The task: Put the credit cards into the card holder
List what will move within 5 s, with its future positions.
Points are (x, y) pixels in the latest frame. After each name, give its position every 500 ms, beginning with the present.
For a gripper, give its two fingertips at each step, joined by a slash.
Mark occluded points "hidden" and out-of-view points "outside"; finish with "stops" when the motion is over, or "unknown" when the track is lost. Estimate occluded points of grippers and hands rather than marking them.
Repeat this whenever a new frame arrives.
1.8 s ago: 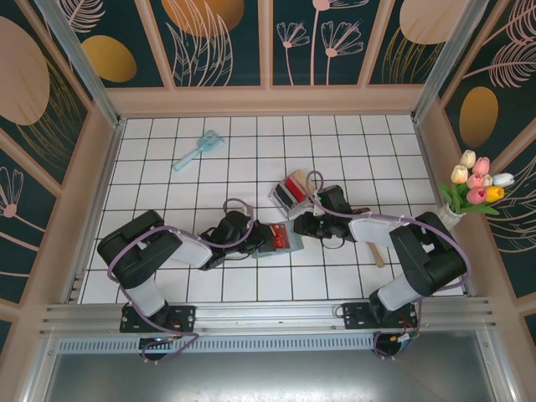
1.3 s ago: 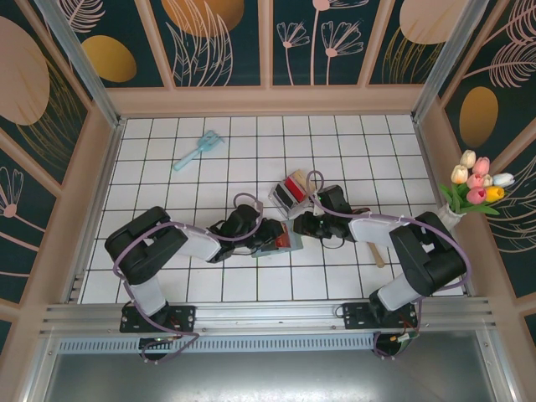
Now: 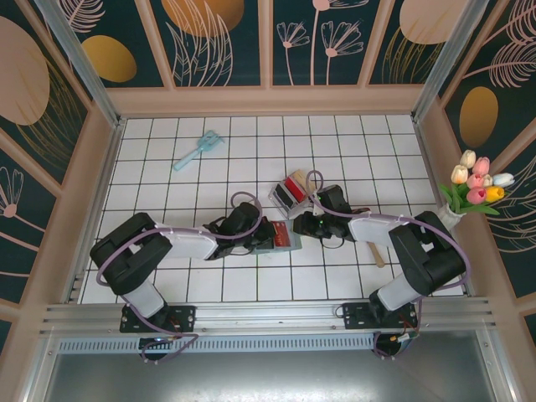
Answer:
robot's left gripper: (274, 232)/(275, 231) (279, 232)/(280, 231) (270, 227)/(277, 224) (259, 218)/(269, 212) (268, 197)/(279, 189) (273, 200)/(283, 192) stops
robot's right gripper: (294, 227)/(301, 229) (294, 227)/(300, 229) (297, 218)/(305, 220) (303, 187)/(312, 187) (307, 172)/(318, 171) (302, 177)/(315, 175) (295, 180)/(305, 179) (290, 182)/(300, 181) stops

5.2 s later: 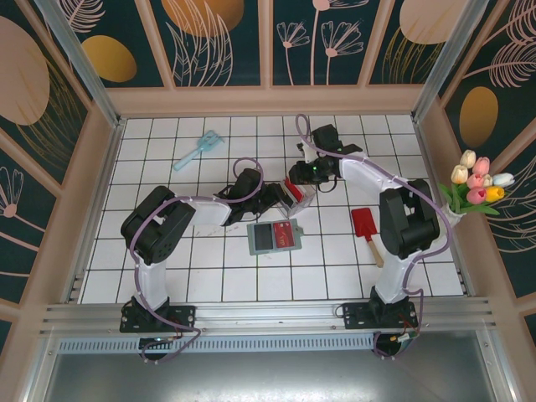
gold credit card: hidden hidden hidden hidden hidden hidden (302, 175) (298, 175) (301, 178) (307, 184) (299, 195)
robot's left gripper: (274, 200)/(282, 194) (274, 200)/(282, 194) (274, 200)/(282, 194) (274, 200)/(282, 194) (274, 200)/(282, 194) (274, 200)/(282, 194) (274, 200)/(282, 194) (274, 200)/(282, 194) (274, 200)/(282, 194) (274, 200)/(282, 194) (263, 197)/(273, 191)
robot's right gripper: (291, 180)/(299, 179) (292, 179)/(300, 178) (292, 179)/(301, 179) (291, 181)/(299, 180) (292, 179)/(298, 179) (296, 177)/(298, 176) (301, 170)/(301, 170) (303, 162)/(303, 162) (300, 172)/(301, 172) (305, 169)/(305, 169) (296, 194)/(296, 194)

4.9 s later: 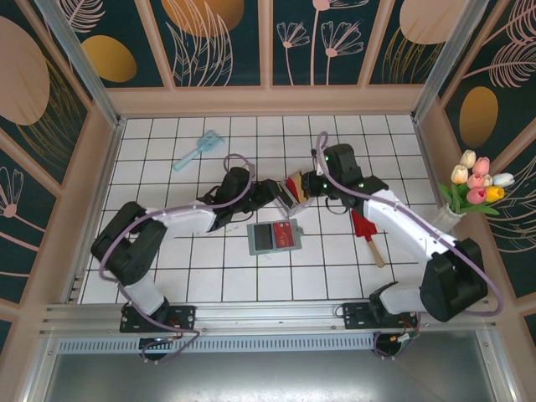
gold credit card: (301, 188) (291, 227) (296, 231) (296, 232) (296, 232) (296, 231) (297, 231) (296, 230) (294, 228) (288, 226) (282, 224)
robot's left gripper: (268, 195)/(278, 189) (250, 225)/(259, 220) (252, 230)/(262, 225) stops
robot's right gripper: (303, 181)/(303, 181) (293, 221)/(293, 221) (297, 225)/(297, 225) (298, 224)/(298, 224) (298, 220)/(298, 220) (298, 224)/(298, 224) (299, 224)/(299, 224) (299, 224)/(300, 224) (297, 222)/(297, 222) (290, 218)/(290, 218) (285, 215)/(285, 215)

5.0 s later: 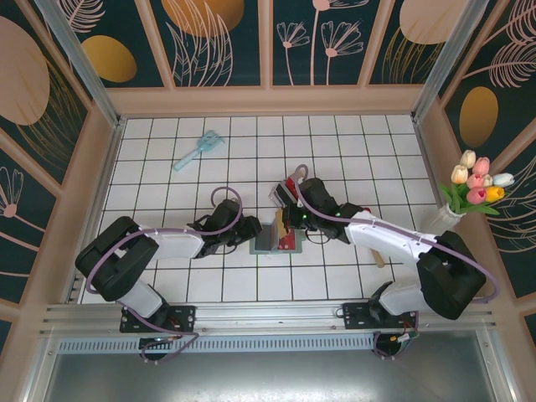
gold credit card: (282, 224) (278, 222) (290, 222) (286, 231) (286, 209) (283, 207) (272, 222) (268, 230) (267, 231) (267, 228) (270, 233)
robot's left gripper: (250, 232)/(259, 227) (243, 231)/(254, 225) (241, 230)/(252, 224) (244, 231)/(254, 225) (268, 211)/(274, 206) (276, 207)/(277, 206) (269, 216)/(269, 215) (262, 228)/(263, 228) (269, 230)/(270, 230) (264, 224)/(264, 224) (265, 231)/(265, 231)
robot's right gripper: (285, 215)/(285, 215) (281, 213)/(282, 213) (292, 214)/(292, 214) (289, 224)/(289, 224) (291, 202)/(291, 202) (290, 200)/(290, 200) (296, 212)/(301, 215) (303, 227)/(310, 230) (298, 232)/(304, 234) stops

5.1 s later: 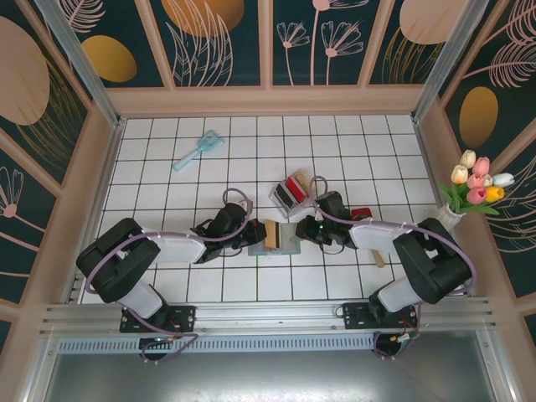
gold credit card: (271, 234) (269, 238) (268, 239) (268, 238) (271, 238) (274, 240) (281, 238) (282, 238) (284, 238) stops
robot's left gripper: (266, 231)/(266, 231) (263, 236)/(264, 236) (260, 237)/(260, 237) (261, 237)/(261, 236) (264, 238)/(265, 238) (269, 236)/(269, 236) (275, 237)/(279, 236) (268, 231)/(279, 228) (239, 237)/(255, 230) (245, 239)/(260, 231) (250, 237)/(260, 232)
robot's right gripper: (297, 232)/(302, 233) (296, 231)/(301, 233) (296, 231)/(301, 232) (296, 231)/(301, 233) (295, 231)/(300, 232) (295, 231)/(300, 232) (295, 231)/(300, 232) (296, 227)/(305, 229) (282, 226)/(301, 224) (290, 234)/(303, 232) (295, 233)/(300, 232)

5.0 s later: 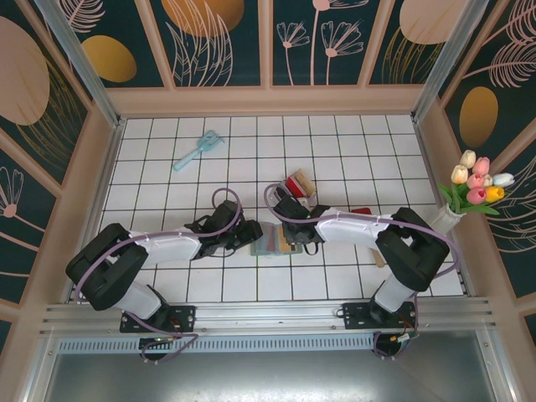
green card holder: (276, 239) (282, 237) (289, 237) stops
robot's left gripper: (250, 237)/(260, 232) (264, 227)/(272, 223) (286, 231)/(295, 227) (285, 229)/(295, 226) (273, 231)/(286, 229) (275, 234)/(288, 233) stops
robot's right gripper: (295, 233)/(300, 232) (297, 232)/(300, 232) (308, 231)/(312, 231) (308, 226)/(317, 230) (306, 229)/(318, 232) (301, 232)/(315, 234) (306, 234)/(317, 235) (313, 230)/(318, 230) (308, 231)/(319, 232) (306, 234)/(315, 235) (311, 233)/(314, 233)

